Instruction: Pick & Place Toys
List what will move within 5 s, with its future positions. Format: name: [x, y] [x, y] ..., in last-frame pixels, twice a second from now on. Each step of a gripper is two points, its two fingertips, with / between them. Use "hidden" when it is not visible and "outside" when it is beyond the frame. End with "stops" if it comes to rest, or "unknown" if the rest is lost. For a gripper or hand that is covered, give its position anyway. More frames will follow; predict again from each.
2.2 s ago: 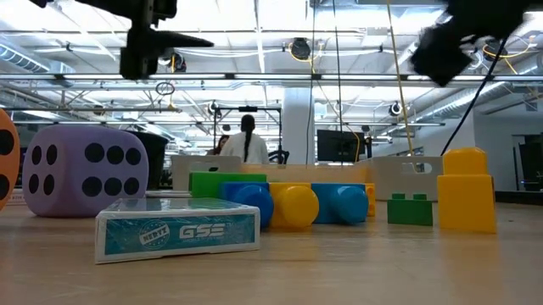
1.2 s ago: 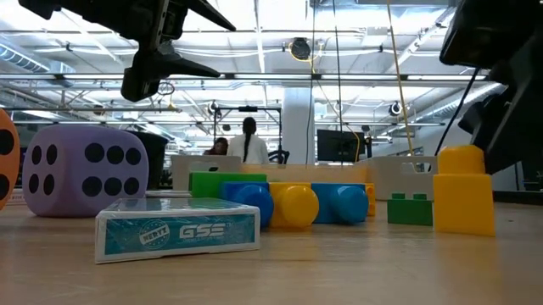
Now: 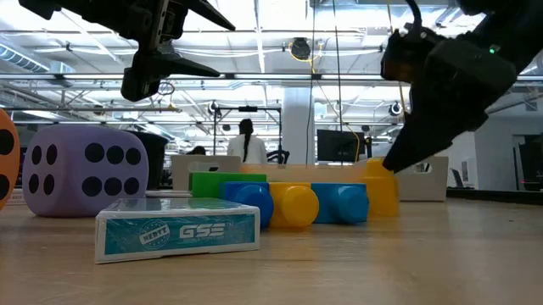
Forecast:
yellow single-stud block: [379, 188] [380, 188] [382, 188] [380, 188] [376, 183] [370, 149] [339, 80] [315, 59] [293, 95] [292, 126] [314, 151]
robot's left gripper: [221, 74]/[235, 29] [220, 76]/[233, 31] [220, 76]/[233, 31] [220, 76]/[233, 31] [220, 76]/[233, 31] [220, 76]/[233, 32] [229, 83]/[243, 44] [245, 94]/[257, 64] [255, 79]/[258, 50] [252, 78]/[254, 49] [248, 87]/[252, 61]
robot's right gripper: [386, 172]/[386, 177] [375, 165]/[379, 170] [376, 174]/[378, 178] [377, 182]/[379, 184] [376, 181]/[378, 183] [368, 136]/[367, 140] [339, 68]/[341, 74] [315, 50]/[318, 54] [290, 89]/[294, 92] [286, 116]/[289, 118] [313, 146]/[316, 146]

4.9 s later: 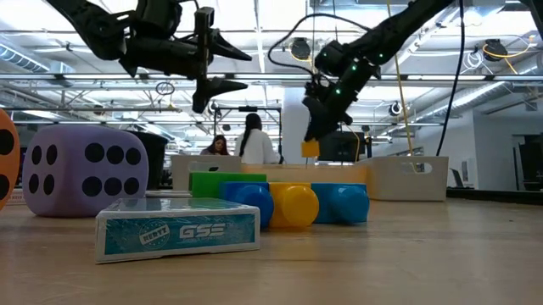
yellow single-stud block: [311, 147] [329, 168] [343, 164] [345, 169] [349, 174] [353, 175] stops
robot's left gripper: [249, 85]/[252, 59] [247, 89]/[251, 63] [247, 89]/[251, 64] [247, 89]/[251, 63] [247, 89]/[251, 64] [246, 89]/[251, 64] [246, 89]/[251, 64] [247, 89]/[251, 64] [247, 86]/[251, 60] [251, 69]/[251, 40] [222, 39]/[222, 2]
robot's right gripper: [307, 140]/[311, 141] [327, 163]/[330, 163] [340, 155]/[343, 156] [336, 163]/[338, 163] [339, 168]/[342, 168] [343, 171]/[345, 171] [342, 171]/[346, 170] [335, 160]/[339, 160] [326, 123]/[334, 128] [299, 68]/[305, 81] [285, 31]/[289, 49]

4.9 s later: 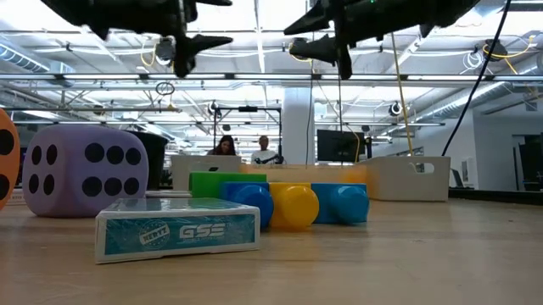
purple foam die: [86, 170] [86, 170] [86, 170] [86, 170] [86, 170] [96, 171] [105, 172] [109, 172] [116, 172] [122, 172] [124, 171]
robot's left gripper: [232, 39]/[231, 3] [177, 56]/[184, 19] [131, 54]/[146, 8] [68, 87]/[88, 56] [42, 142]/[63, 118] [55, 157]/[76, 132] [92, 153]/[110, 127] [99, 160]/[118, 135] [111, 157]/[121, 142] [115, 152]/[118, 146] [112, 147]/[112, 147]
robot's right gripper: [284, 33]/[289, 51] [300, 40]/[302, 59] [338, 47]/[340, 68] [347, 23]/[346, 50] outside/[314, 6] outside/[307, 21] [305, 8]/[308, 32] [305, 9]/[308, 32] [306, 12]/[309, 35] [308, 18]/[311, 40] [308, 18]/[311, 39]

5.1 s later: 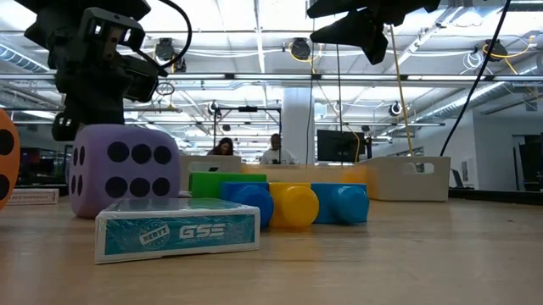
robot's left gripper: [109, 146]/[109, 146] [115, 131]/[116, 131] [135, 117]/[135, 117] [135, 126]/[135, 125] [139, 140]/[149, 126] [131, 147]/[153, 114] [111, 147]/[136, 115] [88, 150]/[114, 122] [87, 154]/[114, 117] [86, 158]/[111, 118] [103, 164]/[128, 123]
robot's right gripper: [308, 18]/[311, 39] [308, 18]/[311, 39] [310, 22]/[312, 42] [310, 22]/[312, 42] [310, 22]/[312, 42] [312, 28]/[314, 47] [312, 27]/[314, 47] [312, 25]/[314, 46] [314, 22]/[315, 44] [313, 23]/[315, 45] [309, 29]/[312, 50]

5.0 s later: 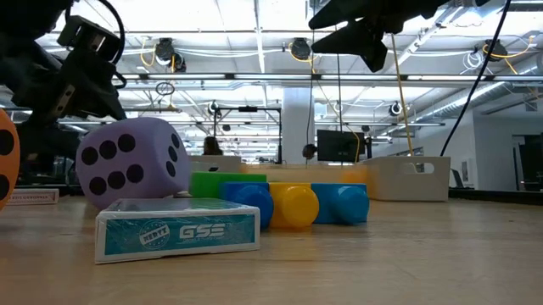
purple foam die: [132, 165] [139, 165] [145, 164] [145, 164] [145, 164] [148, 164] [158, 167] [160, 167] [165, 167] [179, 154] [196, 139]
long light green block: [227, 192] [227, 192] [227, 192] [227, 192] [227, 192] [228, 192] [233, 192] [233, 192] [236, 192] [239, 192] [241, 192]
robot's left gripper: [103, 164]/[128, 123] [116, 170]/[141, 127] [118, 173]/[142, 129] [114, 179]/[149, 117] [124, 178]/[158, 119] [118, 188]/[153, 127] [126, 196]/[162, 134] [128, 192]/[158, 142] [132, 186]/[153, 150] [135, 176]/[155, 139] [157, 153]/[173, 113]

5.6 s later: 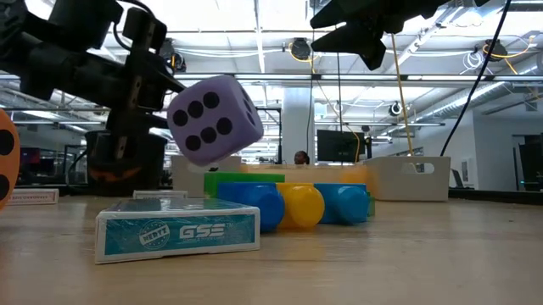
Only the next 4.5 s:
purple foam die: [216, 120] [220, 107] [225, 94] [228, 87] [226, 106] [224, 125] [224, 139] [219, 158] [214, 177] [214, 177]
robot's left gripper: [191, 125]/[198, 100] [193, 129]/[200, 105] [207, 113]/[211, 90] [210, 86]/[212, 73] [196, 87]/[202, 79] [217, 112]/[223, 107] [212, 126]/[215, 124] [216, 139]/[220, 136] [216, 139]/[220, 137] [247, 95]/[249, 90]
robot's right gripper: [311, 28]/[312, 48] [313, 34]/[314, 54] [313, 34]/[314, 54] [313, 34]/[314, 54] [314, 40]/[316, 59] [312, 45]/[314, 63] [313, 52]/[315, 69] [308, 61]/[312, 76] stops

